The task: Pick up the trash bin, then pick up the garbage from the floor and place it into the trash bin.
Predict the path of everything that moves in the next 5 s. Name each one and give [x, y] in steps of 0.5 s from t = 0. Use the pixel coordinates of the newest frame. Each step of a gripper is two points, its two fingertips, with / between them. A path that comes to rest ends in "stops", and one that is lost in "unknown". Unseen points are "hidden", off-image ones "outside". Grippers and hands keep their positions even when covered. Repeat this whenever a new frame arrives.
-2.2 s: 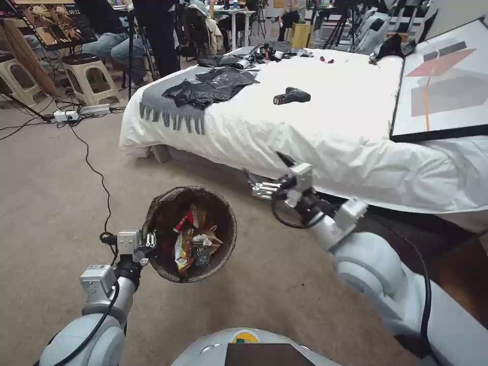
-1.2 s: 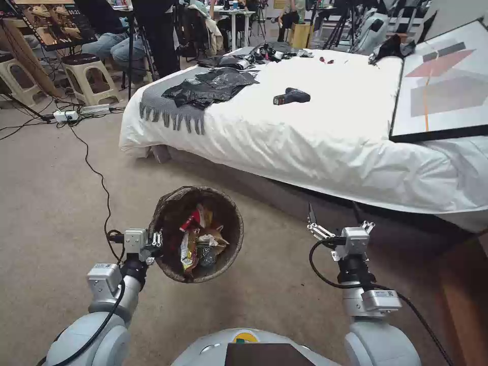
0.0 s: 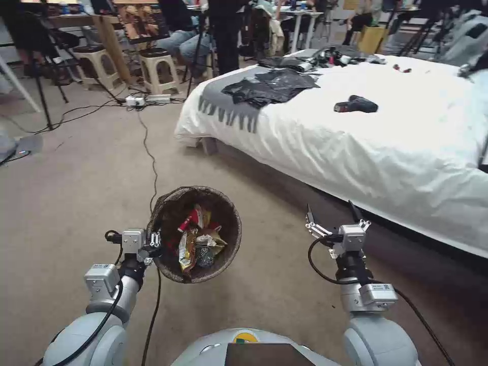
round trash bin with dark liner: [194, 234] [194, 234] [194, 234] [194, 233] [194, 233] [190, 233] [190, 233] [189, 233] [188, 233] [181, 237] [174, 238]
robot's left gripper: [161, 219]/[162, 219] [160, 219]/[161, 219] [160, 218]/[161, 218] [160, 218]/[162, 218] [159, 218]/[161, 218] [156, 219]/[157, 219] [155, 219]/[156, 219] [155, 219]/[156, 219] [155, 219]/[156, 219] [144, 229]/[145, 229] [139, 233]/[140, 233]
robot's right gripper: [348, 203]/[309, 205] [347, 203]/[309, 205] [348, 202]/[310, 203] [349, 201]/[310, 202] [347, 199]/[309, 201] [344, 196]/[305, 199] stops

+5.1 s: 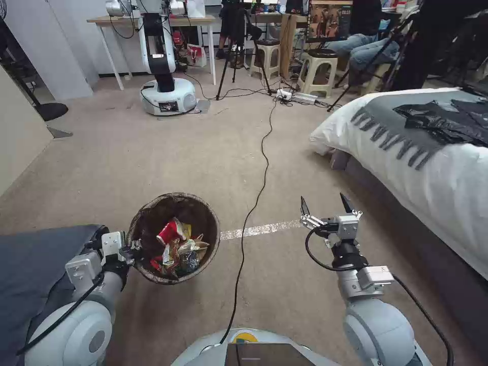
round trash bin with dark liner: [173, 239] [181, 236] [181, 239] [181, 245] [184, 251] [185, 254] [187, 258] [185, 260] [184, 261] [178, 263] [178, 263]
robot's left gripper: [140, 231]/[141, 231] [150, 230]/[151, 229] [150, 233]/[151, 233] [150, 239]/[151, 239] [154, 245]/[155, 245] [157, 250]/[158, 250] [158, 253]/[159, 253] [159, 255]/[160, 254] [152, 257]/[166, 251] [140, 254]/[170, 244] [135, 248]/[167, 239]

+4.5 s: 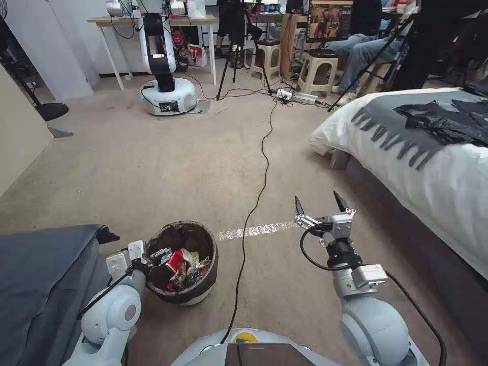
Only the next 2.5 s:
robot's left gripper: [140, 254]/[170, 244] [135, 248]/[167, 239] [114, 223]/[149, 214] [100, 211]/[142, 205] [101, 225]/[145, 219] [102, 225]/[146, 219]
robot's right gripper: [333, 194]/[297, 198] [333, 194]/[296, 198] [333, 196]/[297, 200] [336, 206]/[299, 208] [339, 211]/[299, 213] [339, 211]/[300, 213]

